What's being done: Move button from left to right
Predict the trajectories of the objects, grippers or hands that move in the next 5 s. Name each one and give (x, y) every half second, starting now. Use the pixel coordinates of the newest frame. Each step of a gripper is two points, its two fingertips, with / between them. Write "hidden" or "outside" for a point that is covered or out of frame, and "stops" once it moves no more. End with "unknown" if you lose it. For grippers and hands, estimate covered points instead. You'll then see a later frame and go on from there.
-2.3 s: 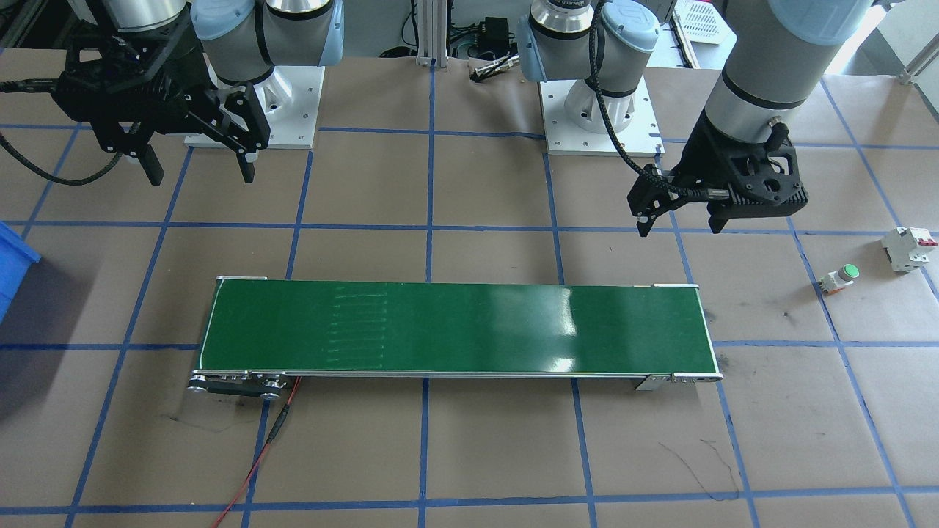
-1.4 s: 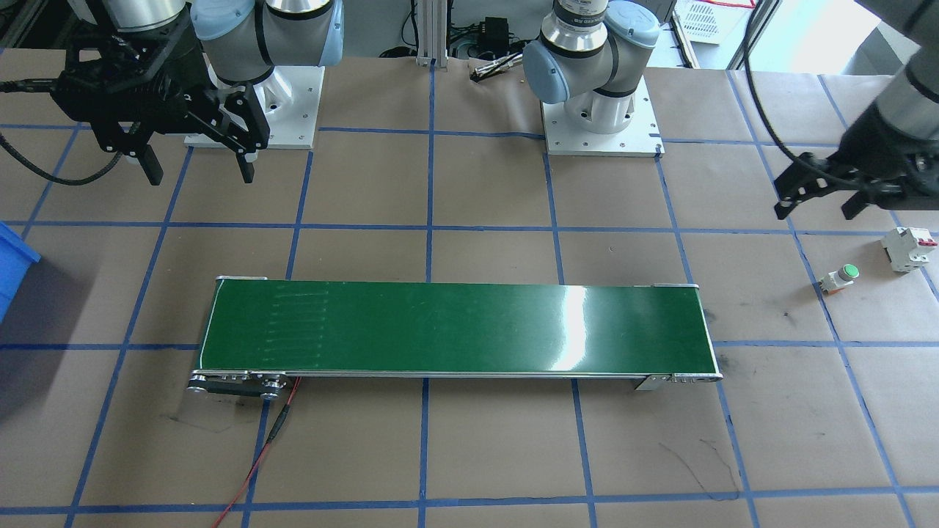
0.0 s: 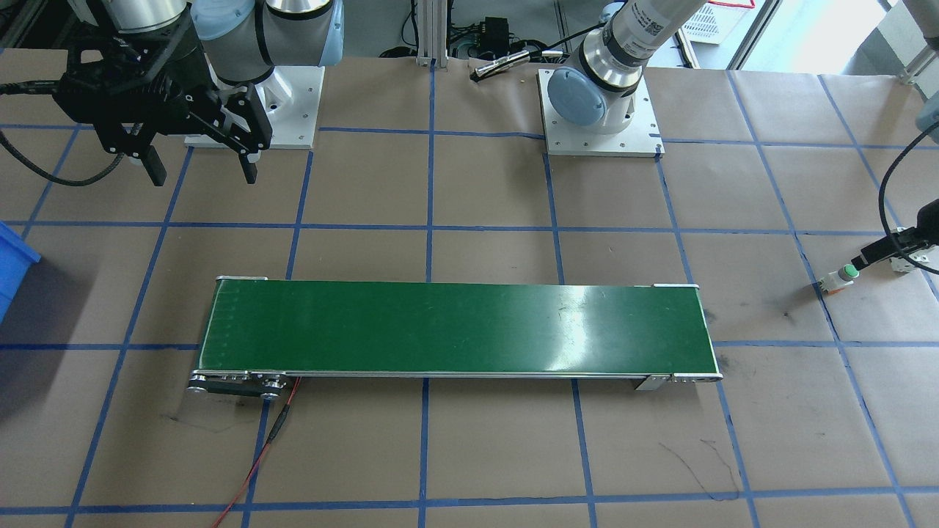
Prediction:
green-capped push button: (839, 279) (839, 279) (839, 279) (849, 272) (853, 266) (790, 295) (753, 309) (720, 318) (688, 327) (656, 326) (624, 325)
right gripper: (854, 267)/(913, 265) (844, 272)/(890, 270) (833, 278)/(868, 275) (835, 274)/(861, 272) (837, 263)/(865, 265) (774, 290)/(804, 293) (739, 302)/(767, 305) (709, 311)/(735, 313) (679, 316)/(707, 319) (643, 293)/(701, 297) (618, 281)/(688, 285)

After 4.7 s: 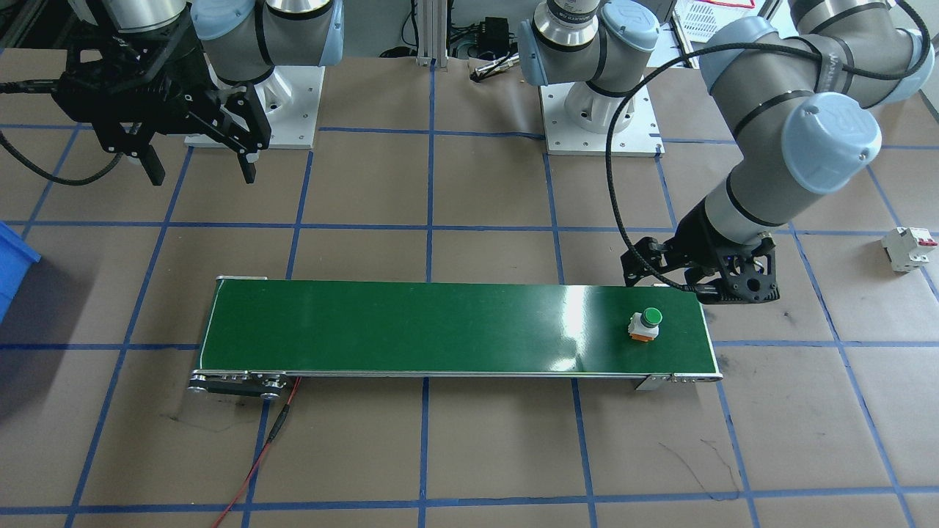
green-capped push button: (644, 326) (612, 325) (580, 324) (548, 324) (516, 324) (483, 323) (449, 323) (416, 322) (383, 322) (350, 321) (317, 321)
left gripper: (157, 185)/(249, 182) (157, 185)/(249, 182) (162, 193)/(253, 190) (172, 208)/(260, 206) (183, 225)/(268, 224) (202, 271)/(280, 268) (221, 312)/(291, 309) (234, 313)/(304, 309) (247, 314)/(316, 309) (256, 315)/(320, 312) (258, 319)/(308, 318)
right gripper: (629, 285)/(698, 289) (611, 279)/(682, 283) (603, 275)/(674, 279) (605, 274)/(676, 277) (607, 273)/(678, 276) (606, 270)/(677, 273) (605, 268)/(676, 271) (607, 266)/(678, 269) stops

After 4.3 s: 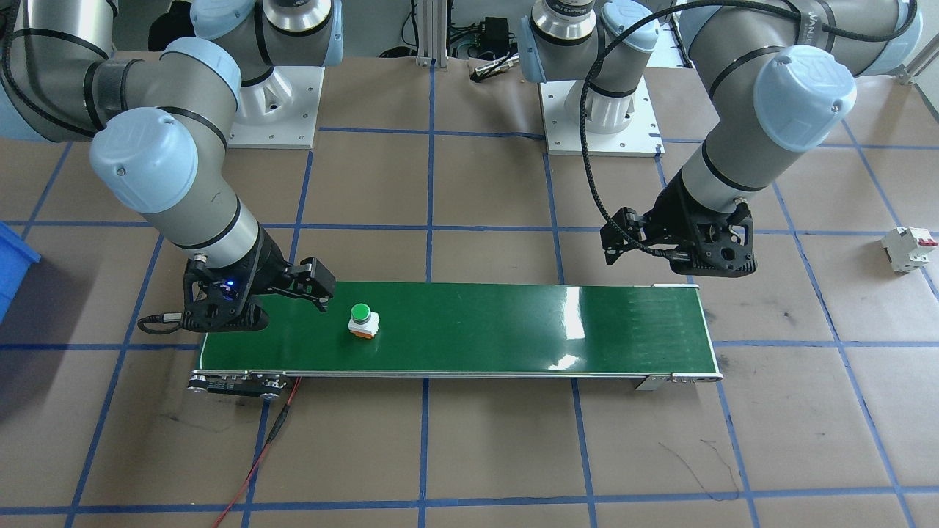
green-capped push button: (362, 321) (329, 321) (296, 321) (273, 321) hidden hidden hidden hidden hidden hidden hidden
left gripper: (255, 314)/(324, 309) (257, 318)/(312, 315) (259, 321)/(300, 321) (260, 324)/(292, 326) outside outside outside outside outside outside outside

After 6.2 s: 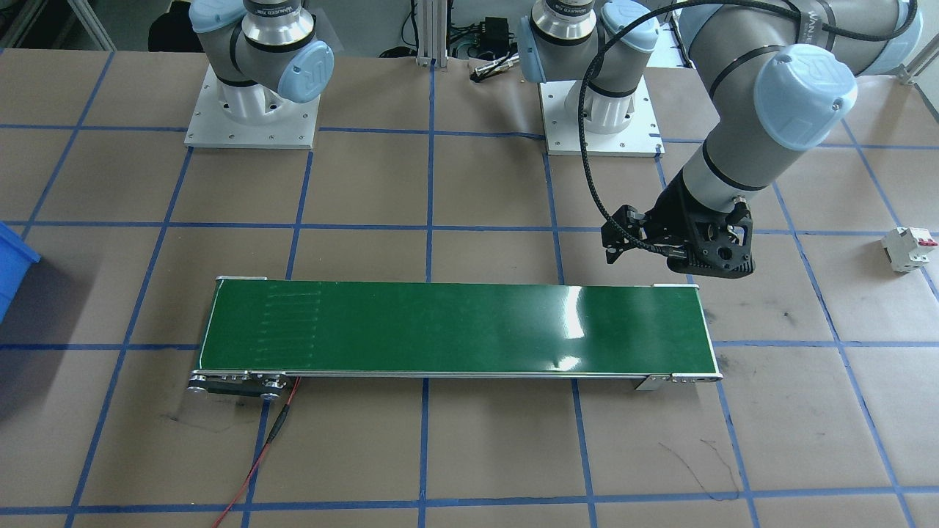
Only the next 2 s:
right gripper: (610, 263)/(681, 265) (614, 259)/(683, 262) (617, 255)/(686, 259) (630, 232)/(701, 235) (641, 213)/(714, 214)

